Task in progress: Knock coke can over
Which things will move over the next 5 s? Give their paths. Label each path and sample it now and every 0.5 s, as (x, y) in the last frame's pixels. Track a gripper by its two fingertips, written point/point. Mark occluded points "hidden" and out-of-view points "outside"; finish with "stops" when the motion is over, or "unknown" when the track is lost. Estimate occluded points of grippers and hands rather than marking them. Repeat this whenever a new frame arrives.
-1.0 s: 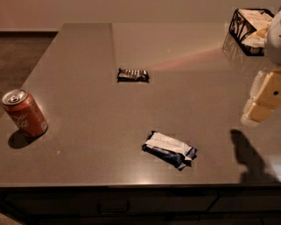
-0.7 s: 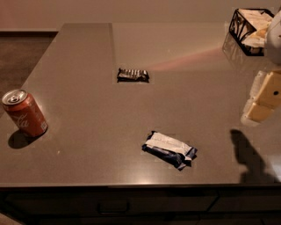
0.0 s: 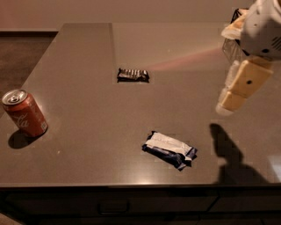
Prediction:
robot gripper: (222, 112)/(223, 34) (186, 106)/(191, 34) (150, 101)/(159, 34) (119, 100)/(130, 36) (100, 106)/(107, 44) (80, 113)/(84, 52) (65, 118)/(68, 58) (52, 123)/(55, 65) (43, 127)/(43, 72) (37, 131)/(34, 79) (32, 134)/(26, 87)

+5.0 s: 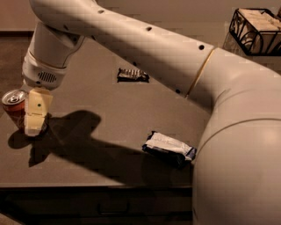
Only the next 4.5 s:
red coke can: (25, 113) (25, 113) (25, 113) (32, 102) (50, 81) (76, 76) (96, 77) (104, 78) (109, 80) (108, 80)
robot gripper: (32, 134)/(26, 87) (26, 129)/(22, 86) (21, 122)/(20, 95) (28, 109)/(27, 84) (45, 87)/(45, 62) (73, 82)/(71, 59) (95, 86)/(91, 64) (103, 88)/(98, 67) (108, 91)/(103, 71) (108, 92)/(102, 72)

